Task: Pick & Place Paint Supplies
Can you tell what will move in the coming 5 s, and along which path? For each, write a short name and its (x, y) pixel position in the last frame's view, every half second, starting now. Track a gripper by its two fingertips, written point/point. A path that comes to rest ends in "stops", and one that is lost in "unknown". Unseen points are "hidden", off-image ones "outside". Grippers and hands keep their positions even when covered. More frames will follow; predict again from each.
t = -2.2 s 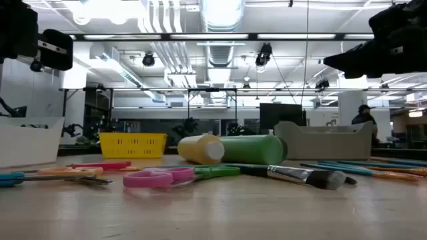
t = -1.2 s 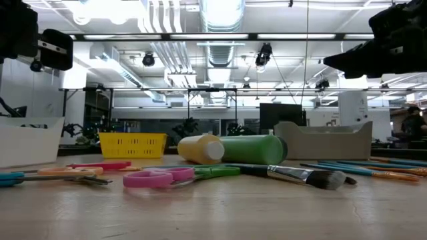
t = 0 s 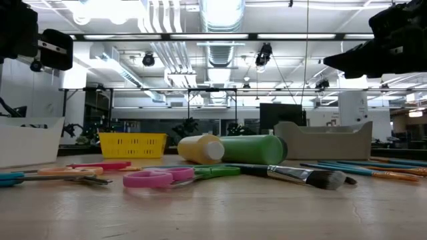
robot's right gripper: (323, 63)/(323, 63) (335, 27)/(335, 28) outside (304, 2)/(303, 3) (272, 13)/(272, 14) (258, 65)/(258, 66) (241, 95)/(245, 97) (237, 117)/(246, 117) (235, 132)/(245, 130) (234, 143)/(244, 141) (236, 152)/(246, 149)

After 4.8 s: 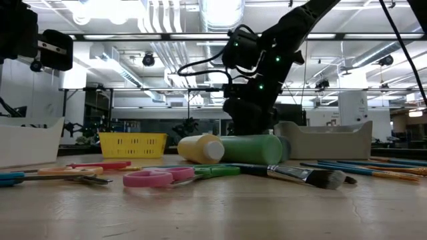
dark grey paint bottle: (256, 149) (259, 149) (260, 149) (257, 145) (256, 124) (285, 83) (313, 83) (315, 103) (317, 123) hidden hidden
robot's right gripper: (235, 150)/(245, 147) (237, 153)/(247, 150) (237, 152)/(245, 150) (237, 151)/(244, 149) (228, 122)/(234, 122) (274, 79)/(274, 79) (298, 94)/(295, 91) (302, 117)/(298, 113) (298, 130)/(295, 125) (304, 144)/(302, 138) (304, 148)/(302, 142)

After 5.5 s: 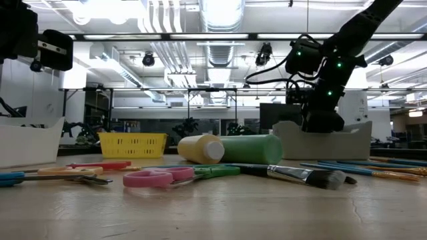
green paint bottle: (245, 150) (245, 150) (245, 150) (245, 150) (245, 150) (246, 150) (248, 150) (248, 148) (246, 135) (267, 105) (304, 84)
robot's right gripper: (303, 150)/(301, 141) (293, 121)/(296, 117) (272, 90)/(278, 94) (245, 100)/(254, 102) (228, 125)/(242, 123) (235, 140)/(250, 139) (243, 154)/(258, 154) (245, 154)/(255, 154) (245, 150)/(254, 150) (269, 104)/(273, 103) (317, 87)/(314, 83)

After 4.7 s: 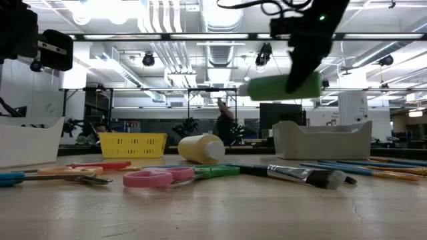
green paint bottle: (282, 87) (314, 89) (325, 113) (325, 125) (328, 129) hidden hidden hidden hidden hidden hidden
robot's right gripper: (291, 91)/(292, 89) (326, 93)/(321, 89) (332, 120)/(326, 114) (335, 132)/(328, 126) (335, 136)/(327, 130) (333, 137)/(325, 129) (306, 110)/(305, 106) (264, 81)/(272, 88) (217, 101)/(231, 106) (182, 104)/(202, 110) (176, 120)/(198, 124)

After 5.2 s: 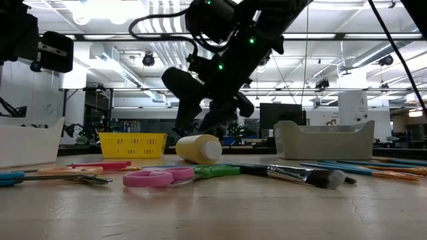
yellow paint bottle: (199, 149) (201, 149) (203, 149) (205, 148) (214, 129) (248, 94) (288, 88) (306, 103) (313, 115) (316, 122) (318, 128)
robot's right gripper: (178, 128)/(199, 131) (183, 146)/(205, 147) (190, 156)/(211, 155) (193, 156)/(208, 155) (201, 134)/(212, 130) (245, 99)/(250, 95) (302, 94)/(300, 88) (323, 114)/(320, 107) (313, 127)/(311, 121) (315, 136)/(312, 129) (313, 135)/(310, 127)

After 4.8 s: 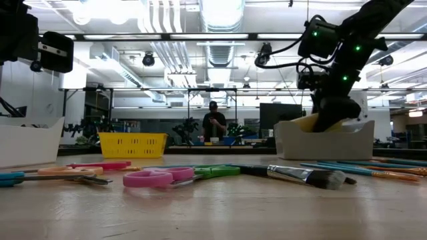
robot's left gripper: (32, 21)/(32, 21) (32, 21)/(32, 21) (32, 21)/(32, 21) (32, 21)/(32, 21) (32, 21)/(32, 21) (32, 21)/(32, 21) (32, 21)/(32, 21) (32, 21)/(32, 21) (32, 21)/(32, 21) (38, 17)/(38, 17) (77, 33)/(77, 33)
robot's right gripper: (313, 135)/(310, 127) (313, 135)/(310, 127) (302, 120)/(301, 114) (287, 97)/(287, 97) (264, 66)/(260, 71) (263, 68)/(257, 73) (262, 65)/(257, 71) stops

